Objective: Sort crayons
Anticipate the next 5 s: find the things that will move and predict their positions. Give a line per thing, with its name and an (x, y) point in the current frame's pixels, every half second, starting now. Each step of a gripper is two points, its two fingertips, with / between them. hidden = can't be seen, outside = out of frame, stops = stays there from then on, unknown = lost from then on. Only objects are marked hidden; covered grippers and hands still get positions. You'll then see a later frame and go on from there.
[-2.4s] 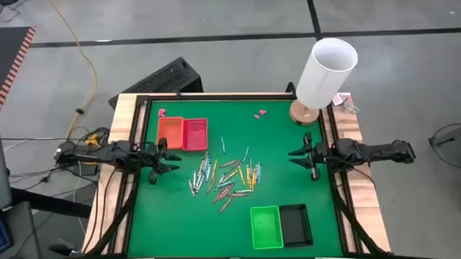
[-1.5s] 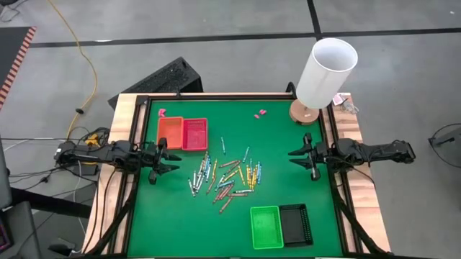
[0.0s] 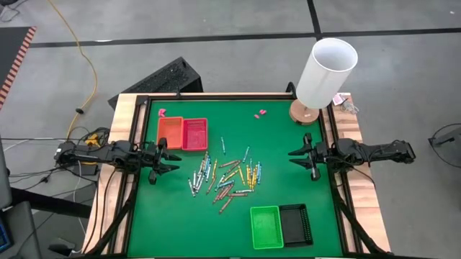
robot's left gripper: (182, 161)/(180, 168) (182, 161)/(180, 168) (182, 161)/(180, 168) (182, 161)/(180, 168) (182, 161)/(180, 168) (182, 160)/(180, 166) (179, 141)/(180, 146) (178, 140)/(179, 145) (186, 162)/(187, 169) (190, 168)/(194, 174) (185, 180)/(191, 182)

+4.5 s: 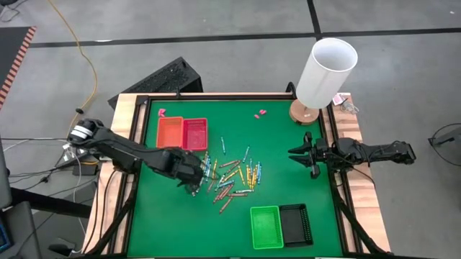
robot's left gripper: (190, 168)/(194, 174) (185, 180)/(191, 182) (185, 178)/(192, 178) (186, 183)/(193, 181) (187, 185)/(193, 184) (189, 184)/(190, 184) (189, 184)/(189, 184) (190, 176)/(190, 176) (183, 149)/(183, 149) (173, 129)/(173, 129) (169, 127)/(169, 127)

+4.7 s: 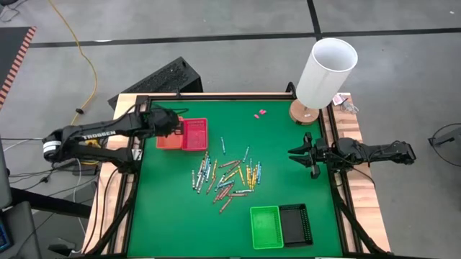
robot's left gripper: (170, 126)/(170, 126) (172, 128)/(172, 128) (191, 145)/(194, 148) (185, 154)/(191, 158) (183, 169)/(190, 172) (188, 179)/(195, 180) (187, 179)/(195, 179) (190, 179)/(193, 180) (192, 179)/(192, 180) (196, 175)/(196, 175) (187, 146)/(187, 147)
robot's right gripper: (289, 157)/(288, 152) (289, 157)/(288, 152) (289, 156)/(288, 151) (298, 146)/(296, 141) (300, 146)/(298, 141) (298, 148)/(297, 142) stops

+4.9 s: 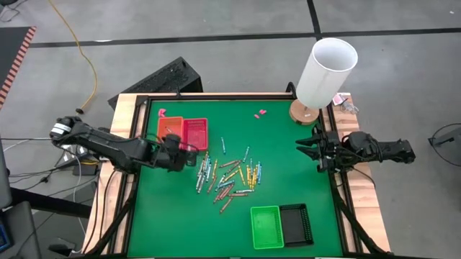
robot's left gripper: (189, 151)/(190, 151) (178, 134)/(178, 134) (170, 130)/(170, 130) (170, 133)/(170, 133) (169, 131)/(170, 131) (170, 131)/(171, 131) (170, 134)/(170, 134) (171, 134)/(172, 134) (169, 132)/(175, 133) (181, 131)/(187, 134) (193, 136)/(198, 140)
robot's right gripper: (297, 147)/(296, 141) (295, 147)/(294, 142) (295, 147)/(294, 142) (295, 147)/(294, 142) (295, 147)/(294, 142) (295, 147)/(294, 142) (295, 147)/(294, 142) (295, 147)/(294, 142) (295, 147)/(294, 142) (291, 143)/(292, 139) (277, 148)/(278, 145)

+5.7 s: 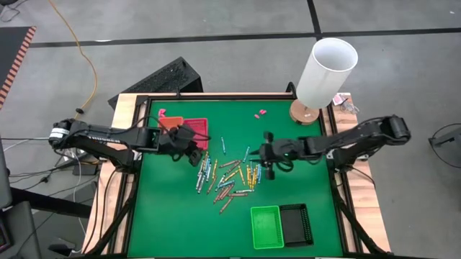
light blue crayon: (246, 155) (246, 155) (246, 155) (246, 155) (246, 155) (246, 155) (246, 155) (246, 155) (244, 154) (239, 151) (227, 136)
robot's left gripper: (198, 144)/(203, 149) (198, 145)/(203, 150) (198, 143)/(203, 148) (198, 143)/(203, 148) (198, 144)/(203, 149) (198, 144)/(203, 149) (198, 144)/(203, 149) (198, 143)/(203, 148) (198, 143)/(203, 148) (198, 143)/(203, 148) (201, 133)/(206, 140)
robot's right gripper: (248, 160)/(248, 154) (247, 155)/(246, 150) (247, 154)/(245, 149) (247, 154)/(244, 150) (246, 152)/(243, 148) (246, 151)/(242, 147) (246, 151)/(242, 147) (248, 153)/(244, 150) (247, 151)/(247, 151) (243, 146)/(243, 146) (228, 135)/(228, 135)

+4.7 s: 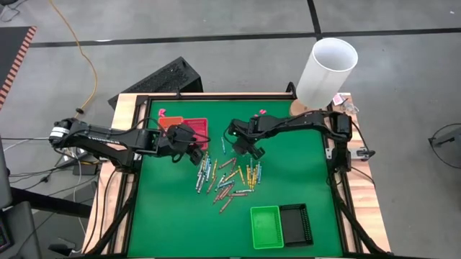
light blue crayon: (236, 147) (221, 128) (224, 127) (224, 135) (221, 137) (219, 138) (219, 138) (213, 140) (210, 140) (210, 138) (212, 132)
robot's left gripper: (198, 138)/(204, 143) (208, 138)/(212, 145) (217, 139)/(219, 149) (218, 136)/(219, 146) (217, 134)/(218, 144) (217, 134)/(218, 145) (216, 132)/(218, 142) (217, 132)/(218, 140) (218, 136)/(219, 138) (218, 133)/(218, 134) (214, 124)/(214, 124)
robot's right gripper: (238, 143)/(238, 143) (224, 126)/(224, 126) (229, 127)/(229, 127) (227, 134)/(227, 134) (225, 136)/(225, 135) (225, 137)/(224, 137) (224, 137)/(224, 137) (222, 136)/(222, 136) (218, 137)/(217, 137) (218, 135)/(217, 133) (222, 137)/(220, 129)

